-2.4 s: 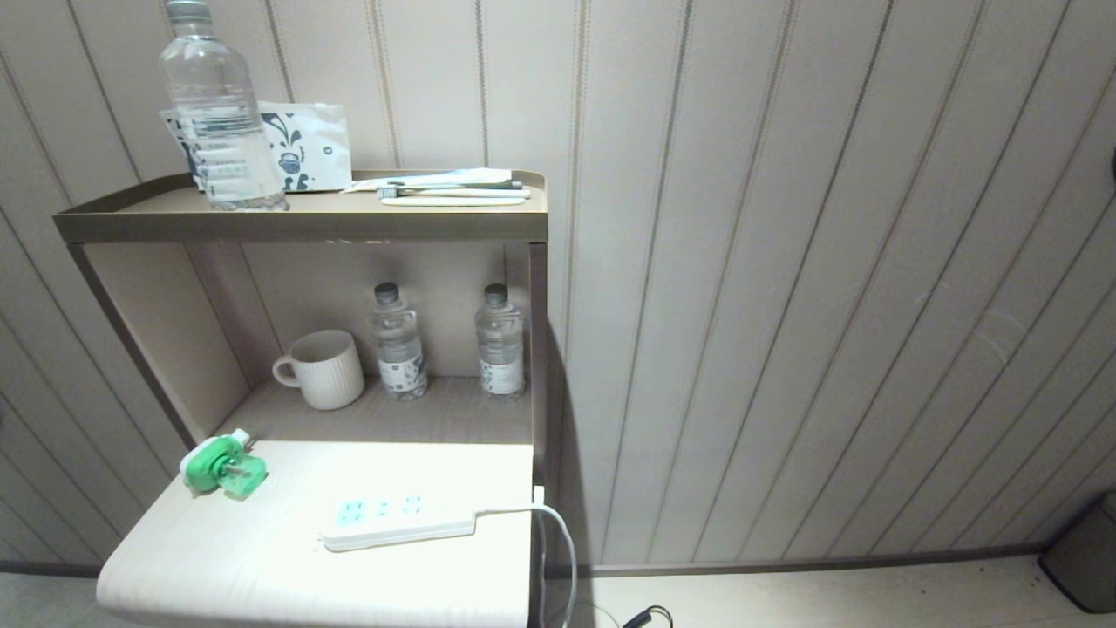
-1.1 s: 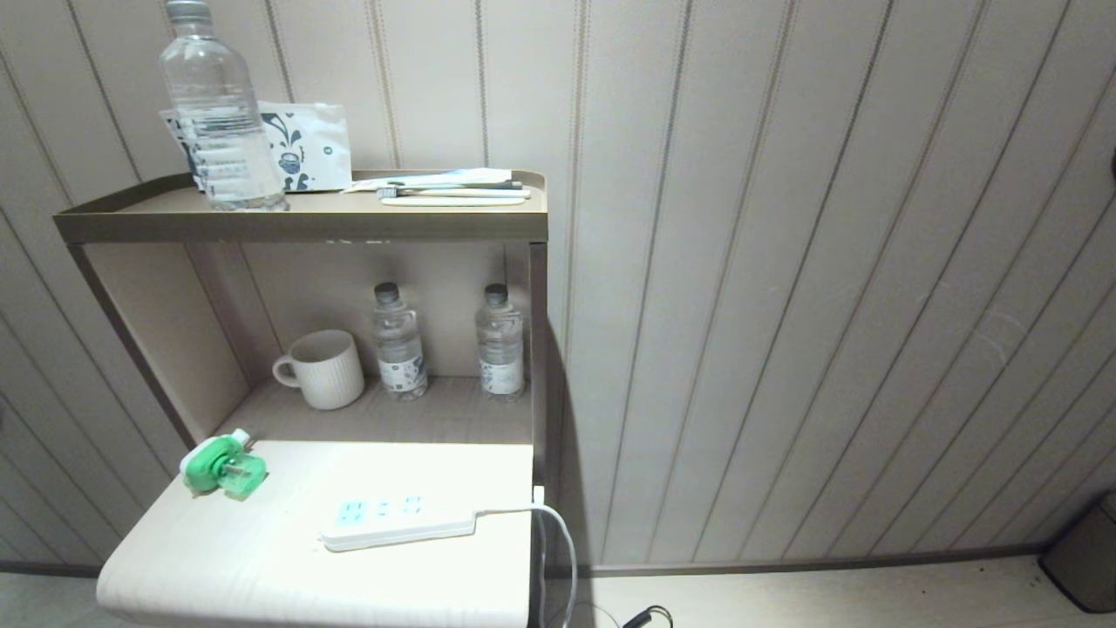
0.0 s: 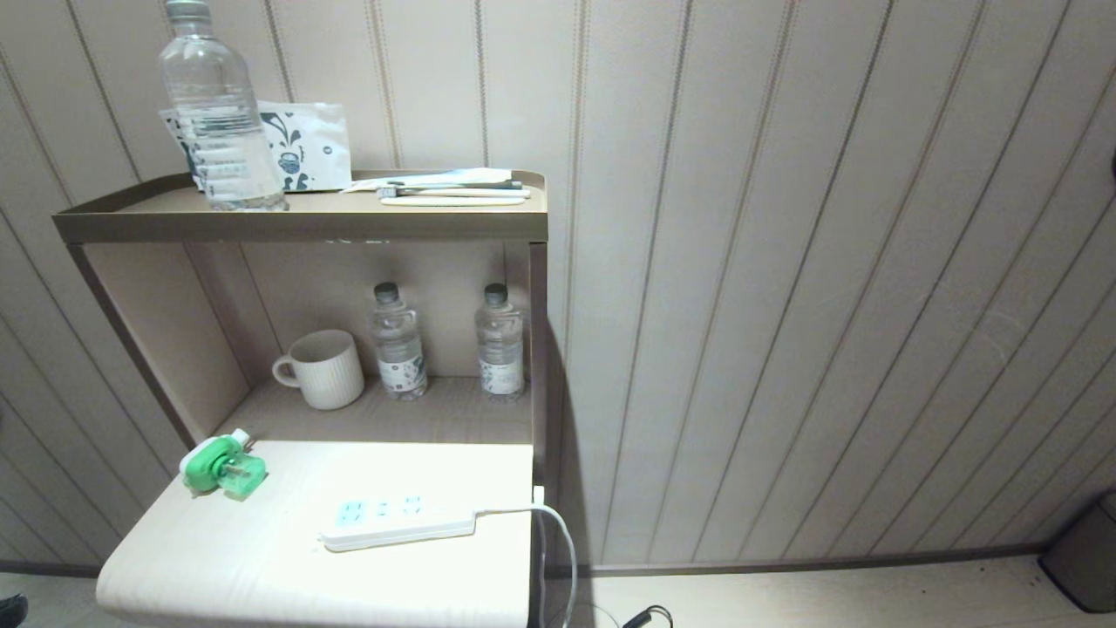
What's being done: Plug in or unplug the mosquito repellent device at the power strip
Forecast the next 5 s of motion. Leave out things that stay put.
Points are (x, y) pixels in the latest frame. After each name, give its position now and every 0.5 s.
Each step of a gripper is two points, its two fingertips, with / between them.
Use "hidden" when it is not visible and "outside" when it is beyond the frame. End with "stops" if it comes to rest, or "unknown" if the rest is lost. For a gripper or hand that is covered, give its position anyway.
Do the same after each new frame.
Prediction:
robot's left gripper: (19, 606)/(22, 606) (67, 583)/(70, 583) (106, 575)/(108, 574) (125, 569)/(127, 569) (126, 569)/(128, 568) (125, 570)/(127, 569) (128, 577)/(131, 577) (152, 531)/(155, 530) (179, 502)/(190, 496) (149, 493)/(222, 462) (150, 468)/(240, 434)

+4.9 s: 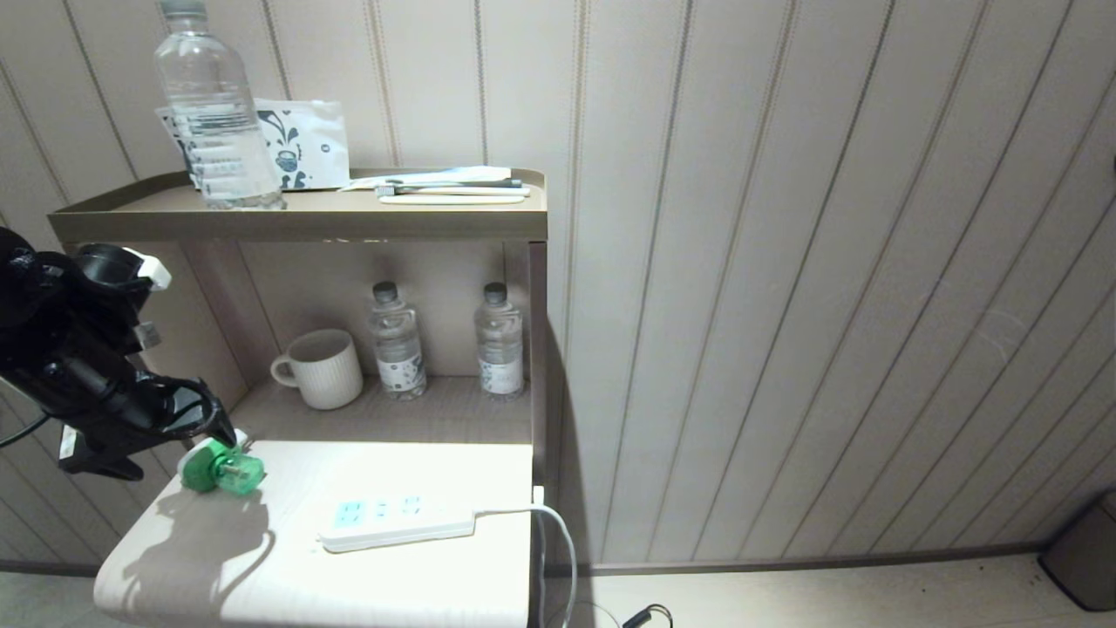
green and white mosquito repellent device: (223, 466) (223, 466) (223, 466) (223, 466) (223, 466) (223, 466) (228, 464) (239, 461) (253, 460) (267, 458) (274, 455)
robot's left gripper: (148, 471)/(238, 437) (170, 458)/(260, 427) (188, 472)/(277, 440) (206, 472)/(295, 443) (164, 451)/(261, 419) (174, 449)/(266, 419) (188, 463)/(276, 433) (217, 470)/(304, 443) (255, 469)/(340, 445) (241, 483)/(332, 458) (232, 451)/(322, 443)

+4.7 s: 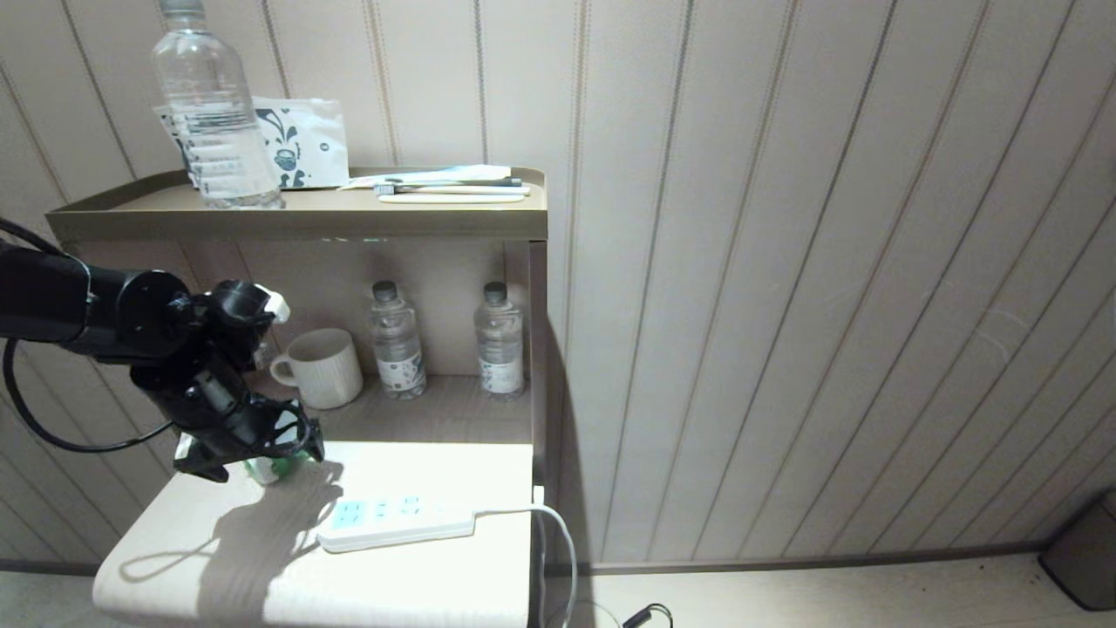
robot's left gripper: (234, 474)/(326, 452) (234, 435)/(320, 440) (248, 423)/(327, 436) (268, 423)/(341, 444) (284, 421)/(349, 447) (286, 413)/(346, 440) (269, 416)/(329, 444) (267, 420)/(326, 448) (272, 425)/(330, 453) (287, 434)/(314, 446) (285, 438)/(310, 450)

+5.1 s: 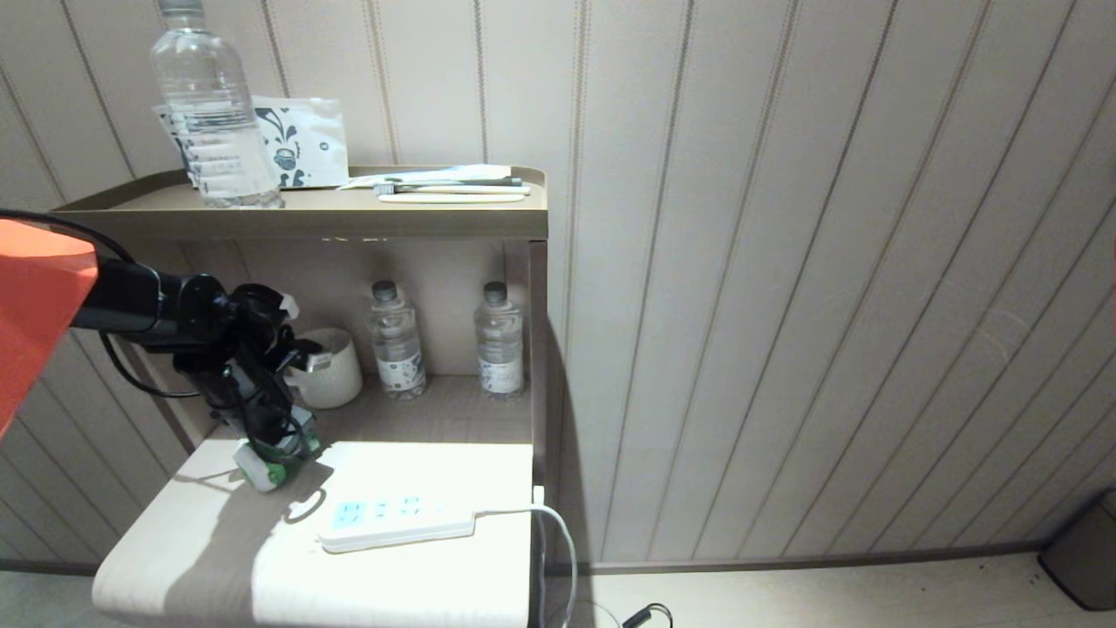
green and white mosquito repellent device: (272, 459) (242, 451) (180, 441) (110, 438) (112, 446) (95, 453) (132, 451) (168, 448) (234, 391) (259, 371) (255, 364)
robot's left gripper: (283, 438)/(309, 450) (257, 432)/(283, 448) (199, 421)/(221, 448) (140, 425)/(142, 467) (151, 446)/(140, 492) (133, 452)/(117, 504) (101, 475)/(108, 526) (184, 423)/(211, 450) (243, 369)/(267, 369) (258, 336)/(279, 315) (247, 349)/(262, 313)

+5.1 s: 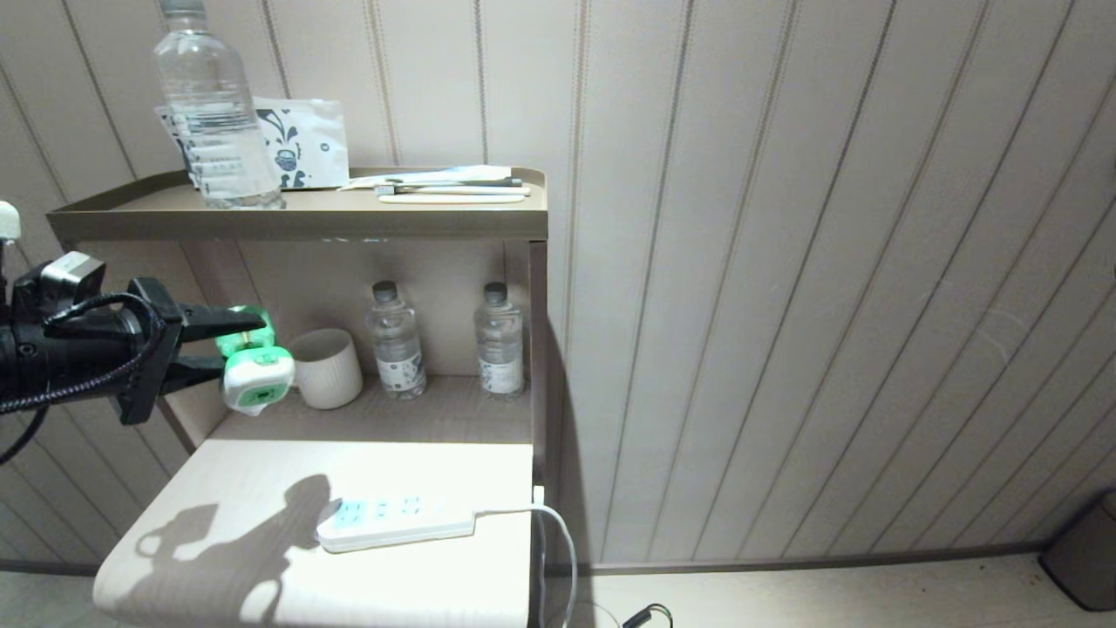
green and white mosquito repellent device: (255, 363) (261, 393) (277, 451) (270, 496) (245, 525) (203, 542) (220, 526) (263, 500) (254, 523) (239, 539) (227, 544)
robot's left gripper: (247, 355)/(262, 319) (259, 393)/(268, 350) (276, 445)/(287, 401) (268, 509)/(287, 461) (245, 527)/(271, 476) (192, 544)/(229, 494) (191, 549)/(234, 504) (266, 495)/(303, 455) (267, 510)/(307, 476) (243, 534)/(289, 506) (220, 540)/(270, 517)

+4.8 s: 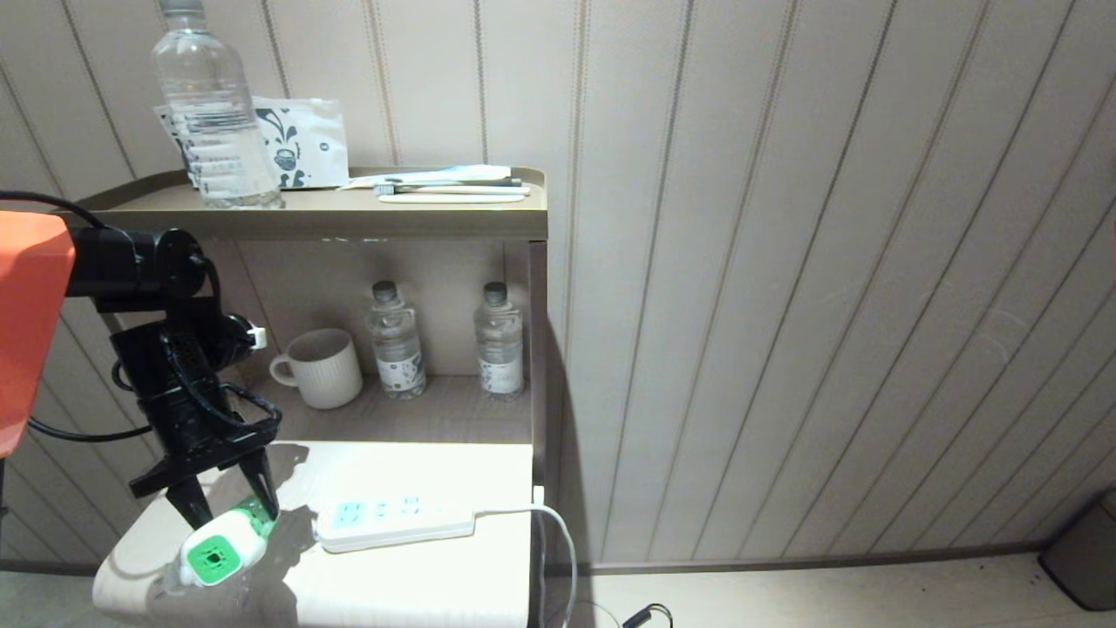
green and white mosquito repellent device: (227, 544) (227, 543) (218, 536) (205, 504) (191, 460) (168, 429) (147, 393) (121, 324) (144, 280) (175, 305) (213, 317)
robot's left gripper: (226, 538)/(274, 513) (223, 538)/(272, 516) (220, 530)/(271, 509) (196, 507)/(246, 487) (192, 439)/(236, 423) (162, 434)/(207, 431) (144, 374)/(186, 394) (136, 300)/(166, 342) (175, 271)/(173, 317) (219, 309)/(191, 333) (241, 325)/(210, 346)

